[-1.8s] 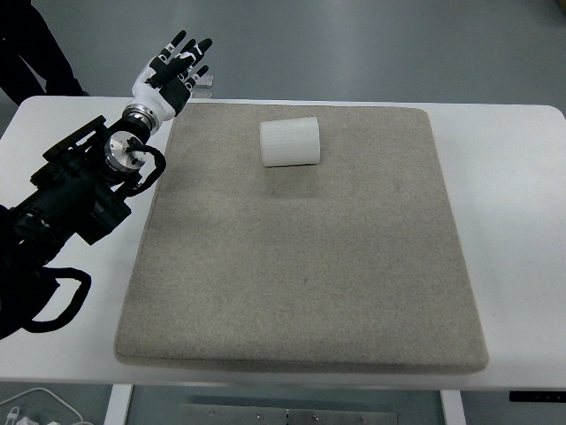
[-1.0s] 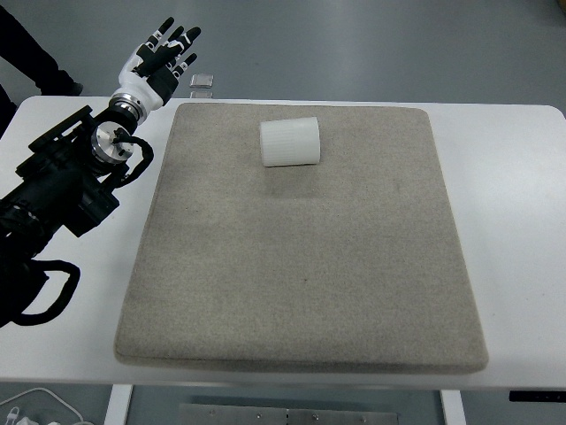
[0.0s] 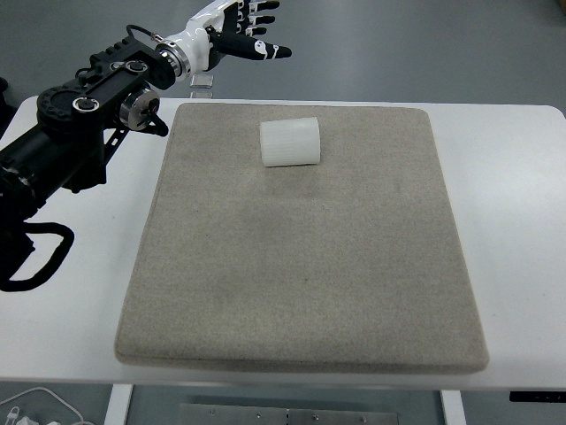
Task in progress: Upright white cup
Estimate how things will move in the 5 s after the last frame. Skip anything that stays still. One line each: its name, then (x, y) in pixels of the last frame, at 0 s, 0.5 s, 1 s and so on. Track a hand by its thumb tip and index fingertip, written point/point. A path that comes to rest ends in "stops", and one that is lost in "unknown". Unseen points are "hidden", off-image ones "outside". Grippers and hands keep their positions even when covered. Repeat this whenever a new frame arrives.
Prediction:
black and white robot hand: (290, 53)/(275, 0) (286, 94)/(308, 25) (276, 146)/(306, 89) (289, 153)/(316, 98) (288, 158)/(313, 104) (285, 163)/(310, 111) (284, 168)/(310, 117) (288, 170)/(314, 120) (295, 170)/(322, 120) (293, 169)/(319, 125) (290, 171)/(315, 127)

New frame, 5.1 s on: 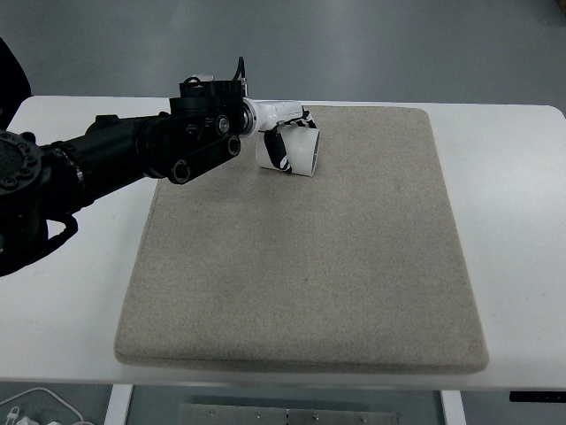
white cup: (287, 150) (301, 123) (351, 97) (321, 73) (305, 75) (294, 85) (292, 121) (290, 134) (289, 138) (288, 141) (278, 145)
black and white robot hand: (289, 172)/(315, 127) (307, 146)/(324, 96) (359, 116)/(358, 59) (326, 84)/(307, 35) (308, 85)/(283, 38) (297, 103)/(274, 47) (295, 142)/(282, 83) (294, 155)/(281, 98) (293, 156)/(276, 103) (292, 156)/(278, 97) (290, 148)/(277, 84)

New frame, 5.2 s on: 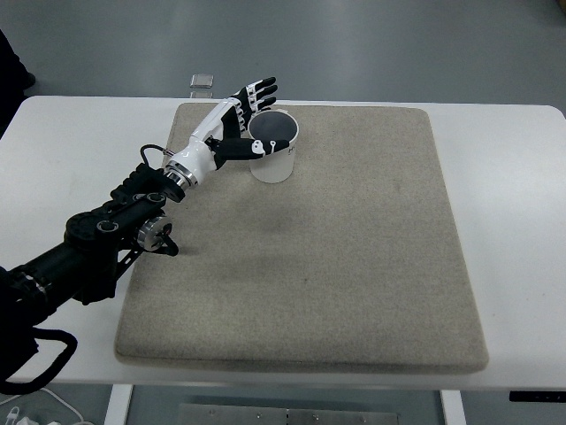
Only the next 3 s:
black and white robot hand: (288, 143)/(275, 79) (275, 105)/(257, 37) (247, 41)/(217, 0) (203, 20)/(171, 5) (190, 28)/(164, 17) (203, 36)/(180, 29) (214, 42)/(192, 35)

